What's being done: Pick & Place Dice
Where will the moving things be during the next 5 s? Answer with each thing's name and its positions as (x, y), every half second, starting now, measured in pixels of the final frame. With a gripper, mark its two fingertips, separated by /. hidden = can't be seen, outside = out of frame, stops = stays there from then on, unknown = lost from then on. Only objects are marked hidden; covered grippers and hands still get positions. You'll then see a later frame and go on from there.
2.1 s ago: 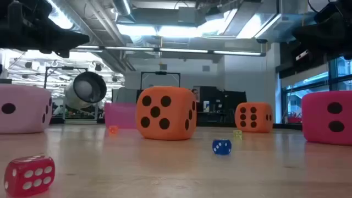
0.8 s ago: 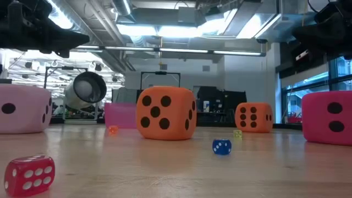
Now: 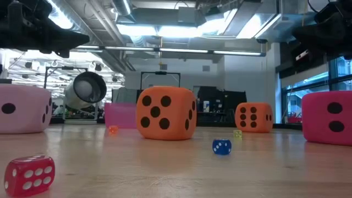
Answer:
robot's left gripper: (88, 47)/(88, 47) (88, 47)/(88, 47) (88, 44)/(88, 44) (87, 37)/(87, 37) (89, 18)/(87, 17) (104, 18)/(100, 14) (110, 21)/(106, 12) (70, 61)/(66, 52) (43, 68)/(28, 62) (35, 81)/(17, 71) (35, 83)/(22, 75)
robot's right gripper: (294, 31)/(293, 32) (294, 31)/(293, 32) (294, 30)/(293, 31) (276, 35)/(275, 35) (274, 40)/(273, 43) (277, 25)/(279, 31) stops

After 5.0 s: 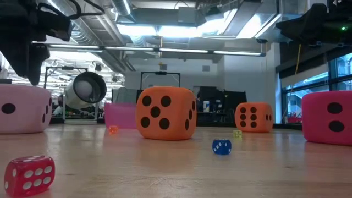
robot's left gripper: (35, 83)/(22, 75) (34, 96)/(14, 88) (37, 88)/(18, 77) (33, 92)/(17, 80) (37, 92)/(24, 81) (42, 91)/(33, 83) (38, 92)/(27, 82) (34, 92)/(28, 81) (35, 92)/(26, 80) (35, 92)/(27, 80) (35, 92)/(23, 80)

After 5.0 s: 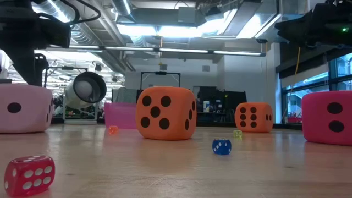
large light pink foam die: (24, 108) (26, 109) (27, 107) (25, 109) (25, 109) (26, 109) (27, 109) (30, 109) (35, 109) (39, 109) (42, 109)
robot's left gripper: (35, 92)/(23, 80) (42, 82)/(29, 70) (36, 89)/(18, 80) (38, 70)/outside (46, 80)/outside (47, 87)/outside (50, 87)/outside (52, 92)/outside (57, 90)/(8, 94) (62, 88)/(17, 94) (68, 86)/(26, 93)

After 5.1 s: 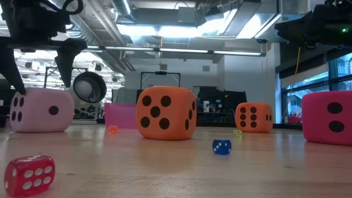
robot's left gripper: (69, 86)/(26, 93) (57, 89)/(3, 91) (70, 77)/(30, 80) (55, 82)/(21, 83) (60, 80)/(33, 82) (59, 84)/(38, 82) (51, 85)/(34, 82) (57, 84)/(50, 80) (44, 88)/(49, 86) (41, 92)/(44, 89) (43, 91)/(44, 89)
robot's right gripper: (275, 27)/(277, 33) (275, 27)/(277, 33) (274, 27)/(276, 33) (265, 35)/(264, 43) (233, 45)/(234, 52) (164, 55)/(167, 57) (102, 65)/(113, 65) (110, 86)/(122, 78) (158, 66)/(165, 61) (165, 72)/(172, 71) (188, 47)/(192, 52)

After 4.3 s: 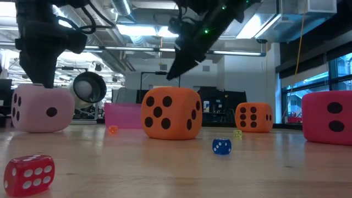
robot's left gripper: (43, 94)/(48, 91) (42, 92)/(44, 89) (46, 91)/(43, 89) (51, 90)/(51, 89) (53, 90)/(54, 89) (61, 83)/(67, 79) (60, 80)/(66, 74) (43, 85)/(56, 77) (33, 87)/(49, 81) (36, 90)/(47, 86) (37, 94)/(46, 91)
robot's right gripper: (168, 78)/(174, 76) (176, 56)/(182, 58) (186, 46)/(189, 53) (186, 49)/(189, 56) stops

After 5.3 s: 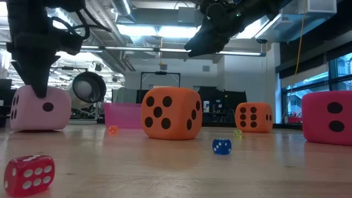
large light pink foam die: (41, 108) (42, 108) (44, 108) (44, 108) (46, 108) (70, 104) (99, 98) (128, 93) (128, 98) (128, 103) (128, 106)
robot's left gripper: (37, 100)/(41, 103) (42, 101)/(43, 105) (46, 101)/(47, 105) (41, 101)/(47, 104) (44, 99)/(50, 102) (71, 78)/(79, 77) (119, 57)/(126, 58) (123, 80)/(129, 86) (124, 92)/(126, 101) (125, 91)/(125, 101) (126, 91)/(125, 100)

